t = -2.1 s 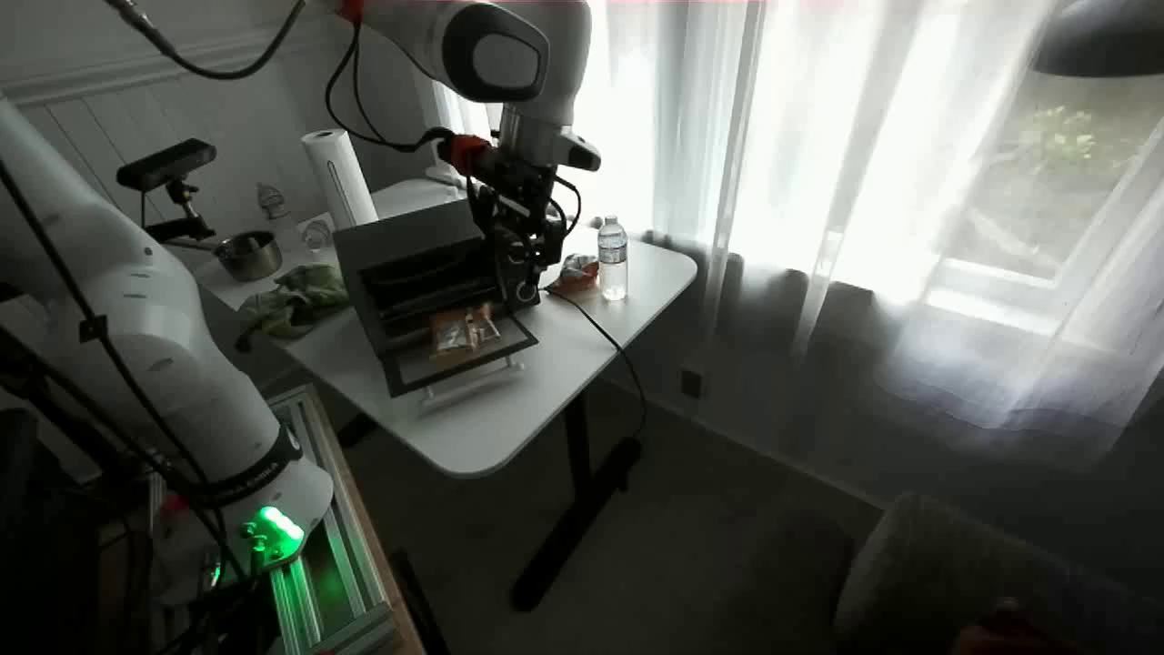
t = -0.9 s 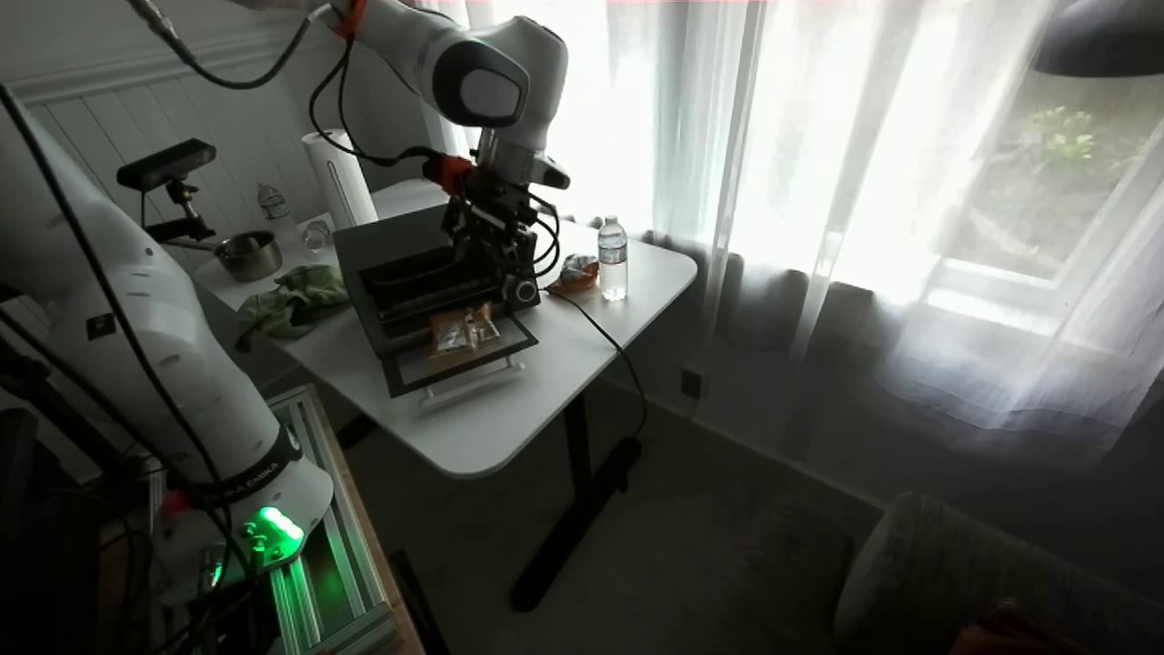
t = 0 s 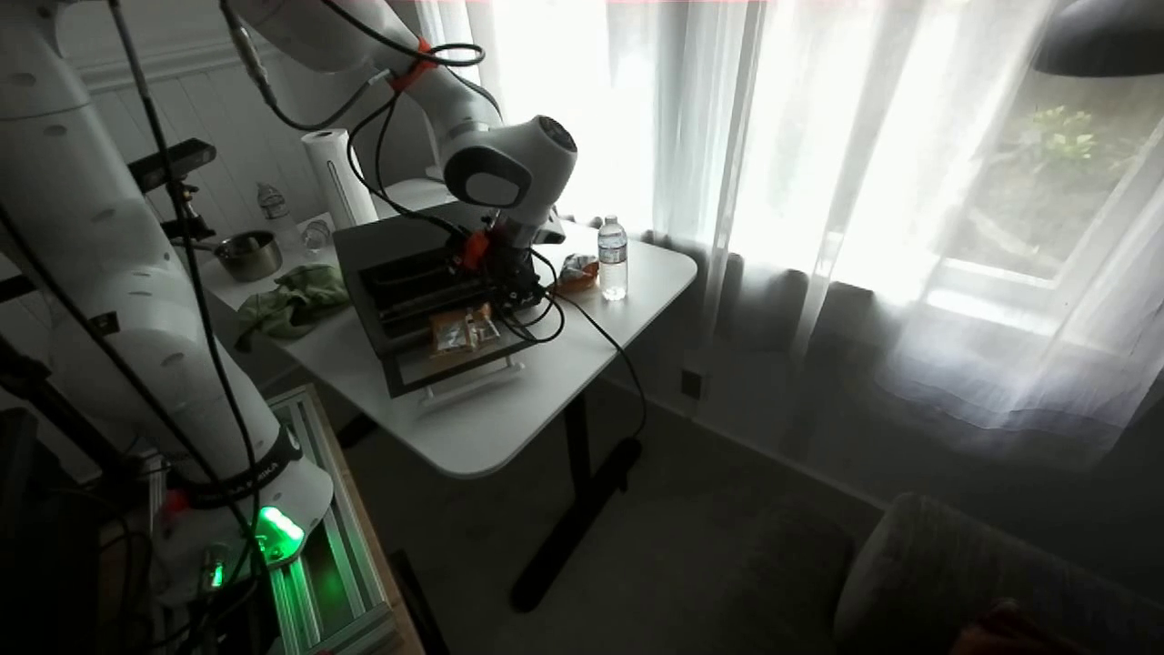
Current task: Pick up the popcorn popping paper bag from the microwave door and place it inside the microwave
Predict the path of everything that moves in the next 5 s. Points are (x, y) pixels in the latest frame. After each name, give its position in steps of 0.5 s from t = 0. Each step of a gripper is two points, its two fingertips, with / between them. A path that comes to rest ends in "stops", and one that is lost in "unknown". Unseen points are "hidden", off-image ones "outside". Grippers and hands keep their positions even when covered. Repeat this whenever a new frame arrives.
popcorn bag: (464, 329) (464, 329) (464, 329) (463, 329) (462, 329) (459, 330) (446, 332) (436, 335) stops
gripper: (497, 311)/(456, 286) (498, 313)/(457, 289) (499, 333)/(459, 309) (503, 341)/(465, 316) (503, 343)/(466, 319) (488, 340)/(463, 324) (474, 337)/(462, 329) (463, 334)/(463, 334) (457, 332)/(456, 332) (451, 324)/(451, 324) (449, 320)/(448, 320)

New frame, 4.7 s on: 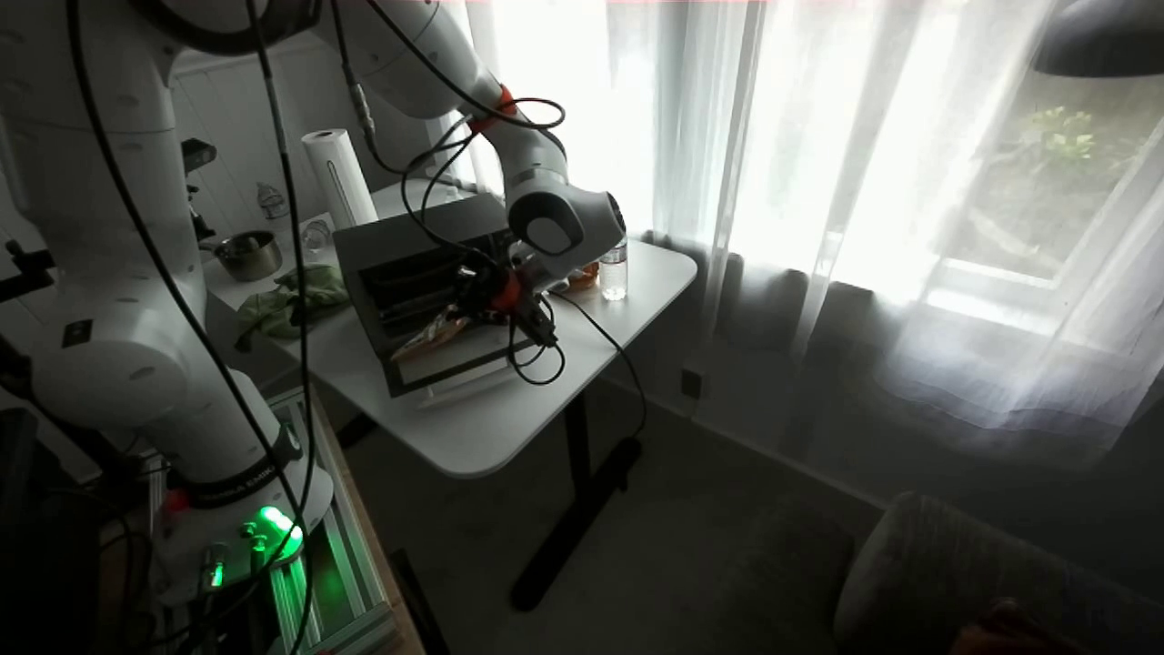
popcorn bag: (431, 335) (433, 335) (428, 328) (424, 321) (422, 309) (421, 297) (420, 293) (420, 294) (421, 296) (424, 294) (428, 289)
gripper: (449, 322)/(449, 322) (449, 319)/(449, 319) (447, 316)/(447, 315) (437, 305)/(437, 305) (433, 287)/(433, 286) (432, 280)/(432, 280) (436, 288)/(436, 287) (431, 291)/(431, 291) (440, 300)/(440, 300) (451, 293)/(451, 292) (451, 281)/(447, 278)

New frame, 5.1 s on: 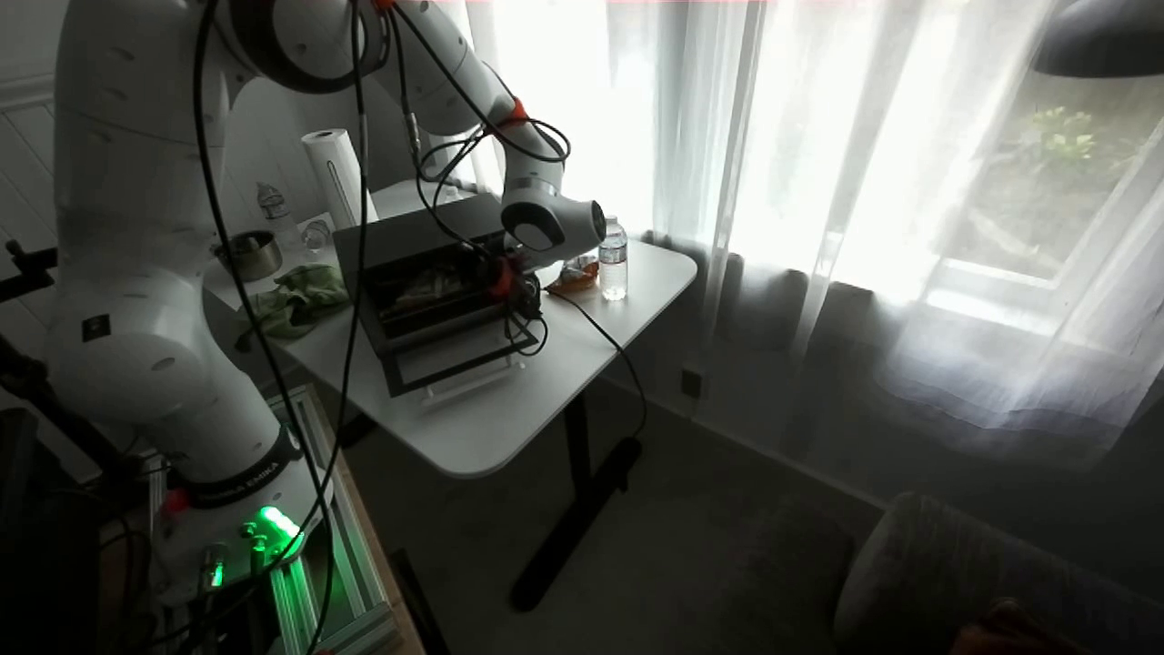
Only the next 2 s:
gripper: (455, 284)/(446, 276) (480, 289)/(452, 269) (497, 295)/(458, 272) (499, 271)/(453, 249) (489, 255)/(439, 236)

